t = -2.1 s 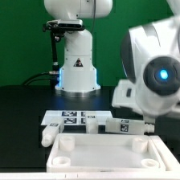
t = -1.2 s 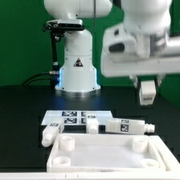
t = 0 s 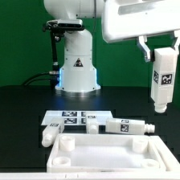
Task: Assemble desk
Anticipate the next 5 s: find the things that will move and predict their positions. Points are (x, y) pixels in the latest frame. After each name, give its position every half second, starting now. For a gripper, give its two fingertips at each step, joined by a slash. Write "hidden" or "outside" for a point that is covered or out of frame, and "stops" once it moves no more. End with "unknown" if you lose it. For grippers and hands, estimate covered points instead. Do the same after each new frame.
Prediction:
white desk leg: (164, 79) (153, 85) (156, 94) (157, 104) (156, 119) (155, 131) (157, 135) stops
gripper: (154, 61)/(169, 59) (143, 66)/(158, 64) (149, 79)/(164, 77) (147, 82)/(162, 80) (146, 99)/(161, 97) (145, 110)/(160, 108) (148, 116)/(163, 114) (140, 117)/(171, 113) (137, 118)/(173, 111) (143, 122)/(178, 115) (150, 120)/(168, 119)

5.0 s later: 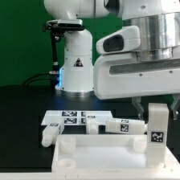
white desk leg: (157, 135) (157, 135) (155, 135) (153, 135) (154, 135) (156, 135) (154, 135) (155, 136) stops
gripper: (150, 120)/(168, 119) (153, 116)/(167, 118) (150, 116)/(170, 119) (142, 117)/(178, 116) (139, 119)/(173, 113) (149, 117)/(165, 116) (147, 116)/(162, 118) (148, 116)/(158, 118) (134, 117)/(170, 117) (139, 117)/(178, 112) (149, 115)/(167, 114)

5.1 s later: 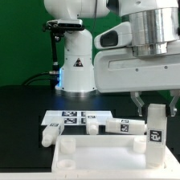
gripper: (149, 115)/(166, 115) (150, 113)/(160, 115) (156, 113)/(156, 116) (152, 115)/(175, 117) (139, 117)/(177, 117) (148, 118)/(167, 119) (151, 118)/(160, 121) (152, 116)/(159, 119) (142, 115)/(173, 118) (138, 122)/(177, 122) (150, 122)/(166, 123)

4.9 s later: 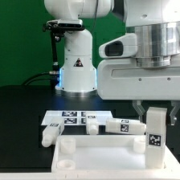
white desk leg: (156, 138) (156, 138) (157, 138) (157, 138) (157, 138) (157, 138) (156, 138) (157, 138) (157, 138) (152, 138) (150, 138)
white desk top with sockets: (108, 155) (108, 155) (108, 155) (108, 155) (108, 155) (108, 155) (108, 155) (108, 154) (107, 154) (105, 153) (104, 153)
gripper: (149, 122)/(168, 123) (151, 121)/(165, 124) (158, 121)/(164, 126) (149, 118)/(178, 123) (141, 118)/outside (143, 121)/(173, 120) (150, 120)/(166, 122) (151, 118)/(162, 122) (163, 119)/(164, 124) (164, 115)/(165, 123) (169, 100)/(173, 108)

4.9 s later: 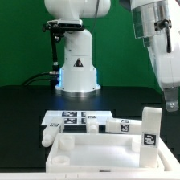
gripper: (169, 99)/(173, 107) (169, 100)/(174, 108) (175, 91)/outside (171, 88)/outside (151, 101)/(169, 105) (136, 108)/(147, 112) (131, 111)/(139, 115) (127, 106)/(132, 108) (124, 117)/(136, 122) (117, 121)/(129, 126) (116, 119)/(127, 124)

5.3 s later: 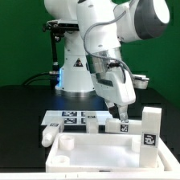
white desk leg: (129, 127) (129, 127) (129, 127) (130, 124) (132, 120) (133, 116) (132, 118) (128, 121) (125, 123) stops
gripper: (114, 114)/(123, 119) (124, 113)/(132, 119) (128, 121)/(136, 128) (129, 125)/(136, 132) (133, 120)/(138, 123) (132, 116)/(141, 117) (128, 118)/(138, 117) (121, 118)/(140, 116) (111, 111)/(136, 110) (111, 113)/(136, 114) (114, 115)/(140, 115)

